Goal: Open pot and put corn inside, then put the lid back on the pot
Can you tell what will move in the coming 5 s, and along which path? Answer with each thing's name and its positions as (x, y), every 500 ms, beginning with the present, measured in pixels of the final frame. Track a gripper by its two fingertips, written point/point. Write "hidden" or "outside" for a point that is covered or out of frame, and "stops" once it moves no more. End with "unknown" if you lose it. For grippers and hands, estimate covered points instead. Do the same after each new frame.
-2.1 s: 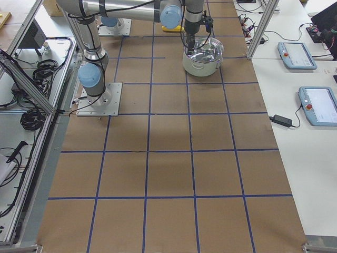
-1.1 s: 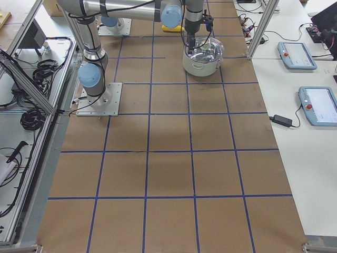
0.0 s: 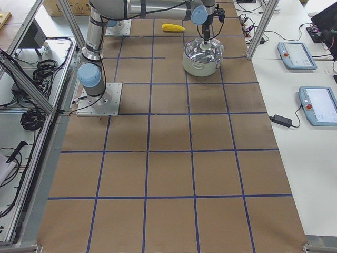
glass pot lid: (204, 49) (204, 49) (204, 49) (203, 48) (203, 41) (200, 44) (195, 49) (194, 51) stops
yellow corn cob: (173, 27) (173, 27) (173, 27) (173, 27) (173, 27) (173, 27) (173, 27) (173, 27) (174, 26) (177, 23) (180, 20)
robot's left gripper: outside outside outside outside outside outside (174, 11)/(173, 17) (174, 23)/(172, 30) (174, 25)/(171, 32) (173, 28)/(172, 31) (178, 22)/(178, 25)
robot's right gripper: (204, 35)/(205, 44) (206, 39)/(208, 49) (206, 42)/(208, 50) (206, 43)/(206, 48) (206, 36)/(206, 40) (205, 36)/(206, 42) (201, 43)/(201, 49) (197, 45)/(198, 51) stops

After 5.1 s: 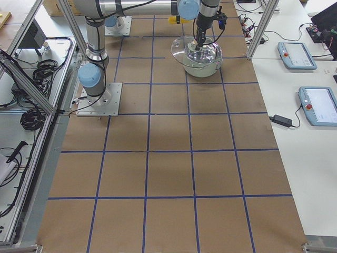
glass pot lid: (193, 51) (193, 52) (193, 53) (193, 56) (194, 53) (194, 48) (195, 43) (197, 45) (200, 47) (203, 49) (203, 49)
yellow corn cob: (181, 20) (191, 24) (200, 30) (205, 40) (205, 47) (203, 51) (202, 56) stops
robot's left gripper: (179, 21)/(179, 24) (190, 21)/(190, 23) (202, 33)/(202, 35) (205, 43)/(205, 45) (204, 48)/(204, 52) (205, 35)/(206, 41) (198, 1)/(199, 7) outside outside outside outside
robot's right gripper: (197, 45)/(197, 50) (197, 45)/(197, 51) (197, 46)/(198, 52) (198, 49)/(198, 55) (198, 50)/(198, 56) (197, 49)/(198, 55) (198, 36)/(199, 42) (201, 35)/(202, 40) (204, 42)/(206, 47) stops

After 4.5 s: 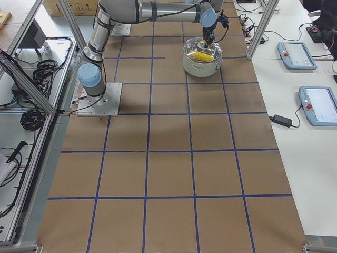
robot's right gripper: (204, 43)/(206, 48) (204, 43)/(206, 48) (205, 43)/(207, 48) (205, 44)/(207, 48) (206, 44)/(207, 48) (207, 40)/(210, 49) (209, 38)/(212, 46) (208, 38)/(211, 48) (201, 38)/(203, 47) (195, 41)/(197, 50) (195, 41)/(197, 50)

